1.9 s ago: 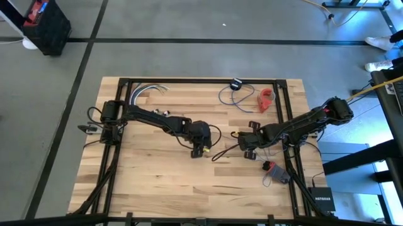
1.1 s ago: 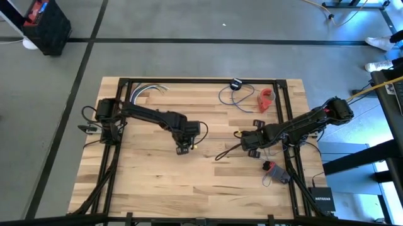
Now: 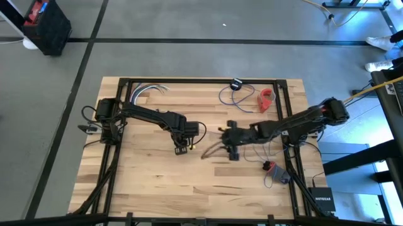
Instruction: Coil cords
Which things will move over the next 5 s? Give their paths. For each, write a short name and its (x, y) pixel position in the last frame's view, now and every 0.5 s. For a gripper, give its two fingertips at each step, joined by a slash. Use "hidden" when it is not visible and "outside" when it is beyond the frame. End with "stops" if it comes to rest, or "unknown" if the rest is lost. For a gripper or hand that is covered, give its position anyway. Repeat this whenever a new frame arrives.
thin grey cord: (257, 154) (256, 151) (256, 148) (259, 149) (258, 148) (257, 147) (260, 147) (261, 146) (260, 146) (259, 145) (256, 143)
robot's right gripper: (221, 147)/(221, 139) (207, 134)/(208, 128) (212, 131)/(212, 130) (240, 136)/(240, 135) (240, 134)/(241, 134) (229, 141)/(231, 133) (211, 142)/(211, 134) (202, 141)/(202, 136) (211, 134)/(211, 134) (238, 130)/(238, 130) (247, 122)/(247, 122)

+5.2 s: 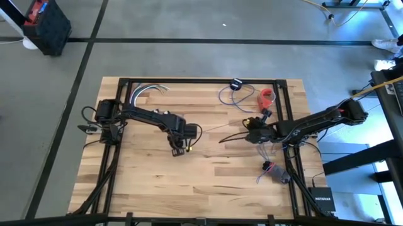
robot's left gripper: (174, 143)/(174, 143) (173, 143)/(173, 143) (175, 143)/(175, 143) (176, 143)/(176, 143) (176, 143)/(176, 143) (176, 143)/(176, 143) (176, 142)/(176, 142) (180, 143)/(180, 143) (187, 143)/(187, 143) (188, 139)/(188, 141) (191, 139)/(191, 140)
robot's right gripper: (250, 119)/(250, 119) (240, 137)/(242, 132) (223, 131)/(224, 125) (208, 128)/(209, 123) (209, 125)/(209, 125) (224, 129)/(224, 129) (237, 135)/(237, 135) (244, 136)/(244, 135) (237, 134)/(237, 134) stops

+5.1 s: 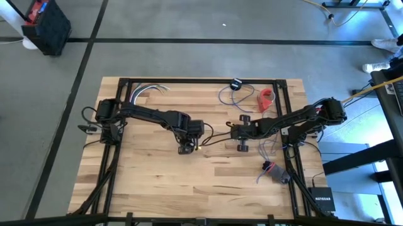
thin grey cord: (258, 141) (258, 141) (258, 141) (258, 141) (259, 141) (259, 142) (259, 142) (258, 142) (256, 144) (255, 147) (253, 150)
robot's left gripper: (189, 140)/(189, 141) (187, 144)/(187, 145) (187, 145)/(187, 146) (187, 145)/(187, 146) (187, 146)/(187, 146) (186, 146)/(186, 146) (182, 145)/(182, 146) stops
robot's right gripper: (236, 134)/(236, 134) (236, 135)/(236, 134) (245, 140)/(245, 135) (218, 131)/(219, 125) (213, 133)/(214, 129) (220, 130)/(220, 130) (246, 133)/(246, 132) (228, 134)/(228, 130) (207, 131)/(207, 125) (199, 132)/(199, 127) (204, 130)/(204, 129)

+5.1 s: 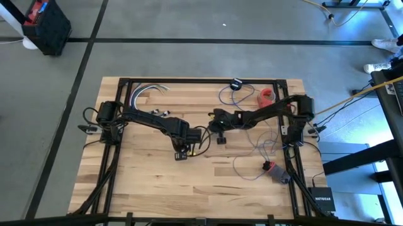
robot's right gripper: (209, 129)/(209, 129) (241, 125)/(241, 125) (234, 127)/(234, 125) (223, 129)/(224, 120) (209, 131)/(211, 124) (206, 125)/(207, 121) (216, 124)/(216, 124) (246, 121)/(246, 121) (240, 120)/(242, 118) (223, 124)/(225, 116) (209, 132)/(209, 124)

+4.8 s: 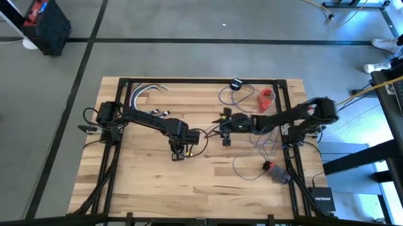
robot's right gripper: (213, 130)/(213, 123) (211, 129)/(210, 122) (211, 129)/(210, 125) (221, 127)/(221, 127) (244, 122)/(244, 122) (246, 118)/(246, 117) (230, 127)/(231, 120) (210, 132)/(210, 124) (200, 137)/(200, 129) (198, 137)/(198, 134) (208, 132)/(208, 132)

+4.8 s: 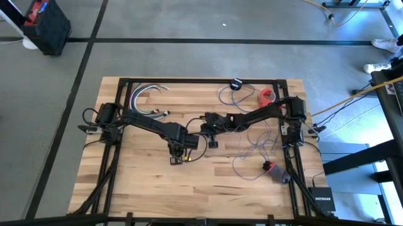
robot's left gripper: (176, 149)/(176, 149) (179, 148)/(179, 149) (178, 149)/(178, 149) (187, 148)/(187, 149) (198, 149)/(197, 150) (202, 144)/(202, 144) (192, 136)/(192, 137) (179, 130)/(179, 130) (168, 128)/(168, 129) (161, 125)/(161, 126) (156, 120)/(156, 121)
robot's right gripper: (200, 134)/(200, 134) (223, 131)/(223, 131) (229, 129)/(229, 129) (231, 131)/(232, 127) (238, 126)/(239, 121) (242, 126)/(243, 121) (249, 123)/(249, 118) stops

